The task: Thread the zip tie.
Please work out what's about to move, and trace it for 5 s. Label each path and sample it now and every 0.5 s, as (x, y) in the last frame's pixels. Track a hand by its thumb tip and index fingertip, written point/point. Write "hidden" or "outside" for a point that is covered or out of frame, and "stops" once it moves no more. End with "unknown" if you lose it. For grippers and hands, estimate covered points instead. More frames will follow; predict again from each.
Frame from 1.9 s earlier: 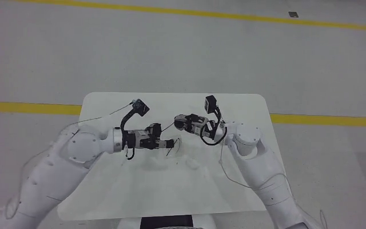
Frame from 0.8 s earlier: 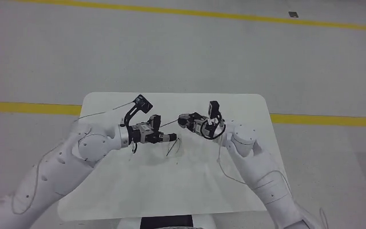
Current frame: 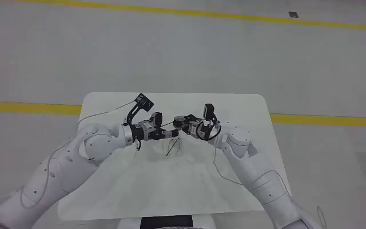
black zip tie: (166, 124) (166, 125) (166, 125) (165, 125) (163, 126) (163, 126) (163, 126) (162, 126) (160, 126) (158, 126) (155, 124)
left robot hand: (178, 133)/(160, 114) (179, 136)/(161, 116) (176, 131)/(158, 113) (172, 125)/(163, 116) (170, 124)/(165, 118) (170, 123)/(167, 120) (170, 123)/(168, 120) (169, 123)/(167, 120) (167, 123)/(165, 121) (165, 124)/(163, 121) (162, 123)/(161, 120)
right robot hand: (174, 119)/(174, 123) (174, 120)/(174, 124) (175, 120)/(175, 124) (174, 121)/(174, 124) (172, 122)/(172, 125) (172, 122)/(172, 125) (172, 121)/(172, 125) (173, 119)/(173, 126) (177, 113)/(176, 128) (180, 108)/(180, 130) (183, 107)/(183, 130)

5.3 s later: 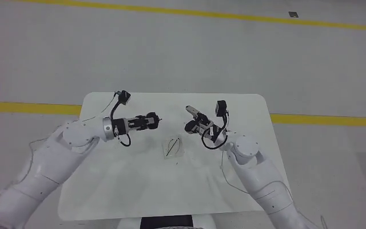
black zip tie: (150, 121) (139, 129) (143, 132) (147, 135) (146, 137) stops
left robot hand: (156, 120)/(157, 119) (141, 127)/(144, 128) (144, 129)/(148, 131) (149, 132)/(152, 134) (148, 135)/(152, 136) (148, 135)/(152, 137) stops
right robot hand: (186, 107)/(186, 128) (185, 108)/(185, 128) (181, 110)/(182, 128) (162, 129)/(167, 139) (165, 127)/(164, 141) (168, 125)/(164, 142) (164, 129)/(162, 142) (160, 134)/(160, 141) (158, 137)/(159, 141) stops

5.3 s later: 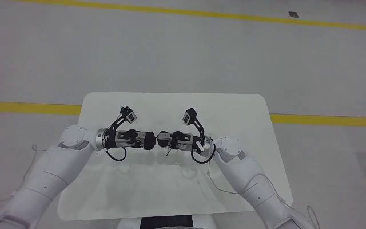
black zip tie: (147, 139) (152, 133) (150, 134) (148, 134) (148, 137) (147, 139) stops

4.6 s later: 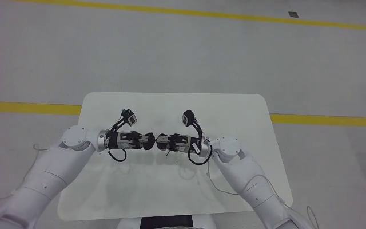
black zip tie: (146, 141) (146, 140) (145, 140) (143, 139) (141, 137) (142, 137) (140, 136) (138, 135) stops
left robot hand: (149, 138)/(153, 140) (148, 138)/(152, 140) (148, 137)/(152, 139) (146, 136)/(149, 138) (143, 136)/(147, 137) (144, 136)/(148, 137) (142, 135)/(146, 136) (140, 134)/(145, 135) stops
right robot hand: (157, 139)/(158, 142) (157, 136)/(159, 142) (163, 128)/(164, 143) (165, 127)/(165, 143) (165, 127)/(165, 143) (165, 127)/(165, 143) (165, 127)/(165, 143) (165, 127)/(165, 143) (165, 127)/(165, 143) (165, 126)/(166, 143) (164, 128)/(174, 145)

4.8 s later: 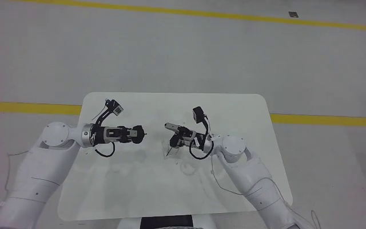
right robot hand: (165, 125)/(172, 143) (163, 133)/(178, 149) (161, 133)/(176, 141) (161, 135)/(175, 143) (161, 138)/(173, 144) (161, 141)/(172, 145) (161, 143)/(172, 146) (161, 144)/(171, 146) (162, 146)/(171, 147) stops

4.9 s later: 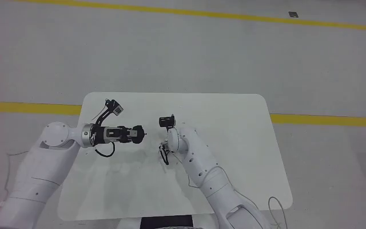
black zip tie: (172, 147) (172, 147) hidden hidden hidden (166, 141) (167, 136) (167, 132) (169, 127) (170, 121) (170, 118)
right robot hand: (163, 147)/(170, 147) (166, 146)/(170, 147) (167, 146)/(170, 146) (168, 145)/(170, 146) (168, 143)/(170, 143) (167, 141)/(169, 139) (167, 137)/(169, 135) (168, 133)/(170, 131) (169, 129)/(171, 126) (169, 124)/(172, 121) (169, 121)/(172, 118)

